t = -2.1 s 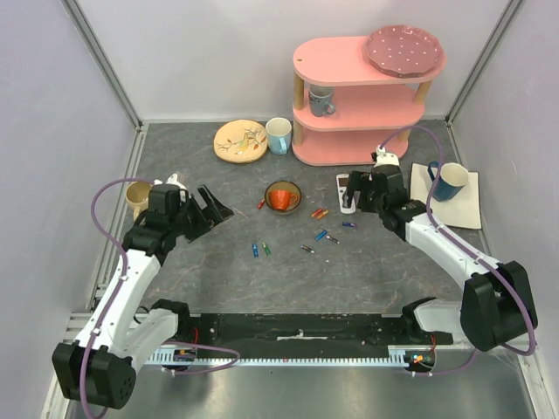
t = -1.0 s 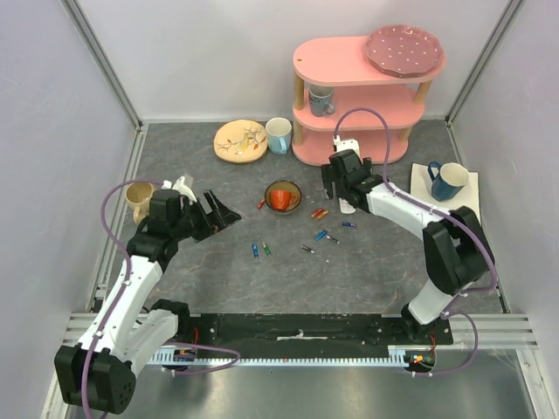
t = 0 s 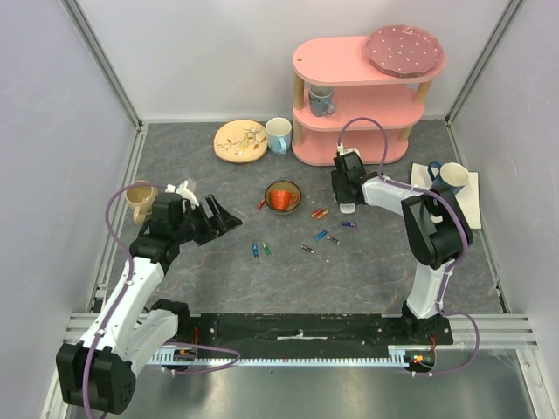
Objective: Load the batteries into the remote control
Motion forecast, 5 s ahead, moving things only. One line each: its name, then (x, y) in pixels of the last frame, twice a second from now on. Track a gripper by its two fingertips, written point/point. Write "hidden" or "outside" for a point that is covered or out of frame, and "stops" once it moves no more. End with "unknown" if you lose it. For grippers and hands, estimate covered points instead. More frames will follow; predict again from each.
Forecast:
white remote control: (346, 193) (347, 198) (318, 263) hidden (291, 269) (291, 269) (291, 269) (291, 269) (291, 269) (291, 269) (289, 263)
robot's left gripper: (222, 231)/(240, 222) (222, 231)/(239, 222) (221, 238)/(236, 228) (220, 242)/(235, 233) (219, 242)/(234, 232) (213, 244)/(233, 231) (253, 259)/(280, 255) (276, 257)/(303, 251) (276, 265)/(300, 260) (280, 265)/(299, 261) (284, 265)/(298, 262)
robot's right gripper: (341, 199)/(354, 197) (341, 202)/(355, 200) (314, 266)/(328, 262) (293, 279)/(307, 275) (288, 274)/(302, 271) (276, 271)/(304, 263) (320, 255)/(350, 251) (326, 252)/(355, 248) (327, 251)/(356, 248) stops

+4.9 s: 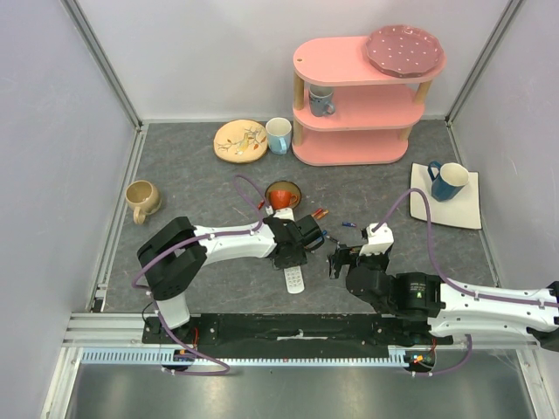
white remote control: (292, 269) (274, 233) (266, 233) (264, 236) (263, 237) (265, 237) (276, 235) (292, 225) stops
robot's left gripper: (285, 266)/(299, 262) (268, 228)/(281, 224) (260, 224)/(263, 226) (267, 228)/(264, 233) (267, 228)/(263, 233) (267, 229)/(263, 233) (261, 218)/(261, 221) (263, 224)/(280, 220) (267, 224)/(284, 220) (283, 219)/(296, 217) (290, 216)/(298, 215)
robot's right gripper: (330, 253)/(359, 250) (317, 251)/(346, 245) (282, 243)/(299, 234) (266, 258)/(276, 244) (260, 262)/(267, 250) (263, 264)/(267, 255) (279, 259)/(286, 249) (296, 245)/(309, 236) (294, 245)/(307, 236) stops

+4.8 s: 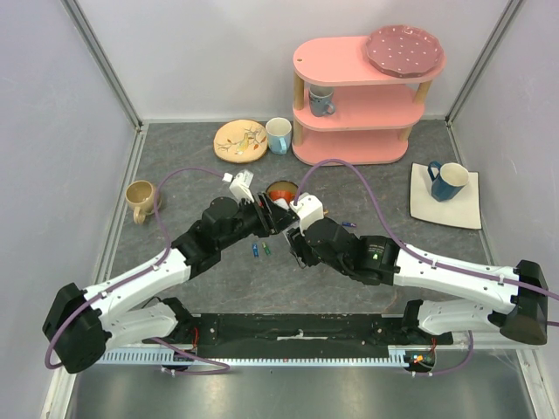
white remote control: (291, 226) (291, 226) (282, 225) (269, 234) (260, 241) (265, 238) (269, 237) stops
white battery cover: hidden hidden (287, 240) (279, 247) (271, 252) (274, 248) stops
robot's left gripper: (288, 217)/(298, 215) (295, 215)/(299, 214) (291, 213)/(295, 213) (265, 225)/(268, 225) (260, 224)/(263, 225) (266, 227)/(270, 227) (271, 225)/(275, 225) stops
robot's right gripper: (292, 247)/(305, 238) (291, 247)/(304, 238) (285, 251)/(309, 234) (302, 253)/(326, 242) (295, 258)/(313, 252) (298, 258)/(314, 254) (297, 252)/(306, 252) (290, 255)/(297, 255) (283, 253)/(287, 255) stops

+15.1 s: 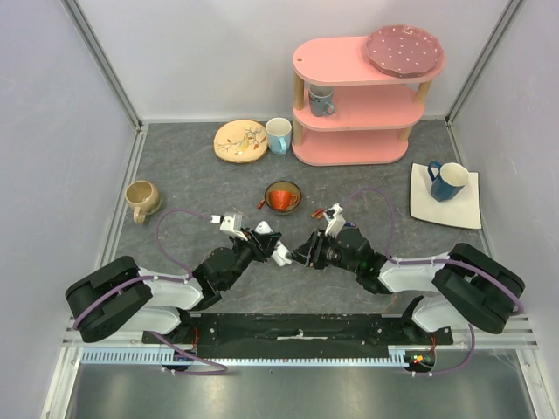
white remote control: (273, 244) (274, 246) (273, 248) (271, 249) (260, 243) (261, 249) (263, 256) (264, 262) (257, 265) stops
white battery cover: (283, 253) (285, 255) (288, 260) (291, 265) stops
robot's left gripper: (275, 231)/(280, 232) (276, 233)/(281, 234) (276, 236)/(280, 237) (273, 237)/(278, 237) (260, 230)/(265, 230) (255, 241)/(258, 242) (268, 252)/(270, 252) (271, 250)/(272, 251) (262, 252)/(263, 253) (260, 256)/(262, 257) (260, 257)/(262, 258)
robot's right gripper: (288, 255)/(293, 255) (290, 255)/(295, 255) (293, 257)/(298, 257) (296, 261)/(302, 261) (301, 251)/(310, 250) (311, 241)/(322, 236) (315, 237)/(330, 229) (314, 252)/(324, 246) (291, 269)/(300, 256) (289, 272)/(297, 259) (291, 273)/(297, 263)

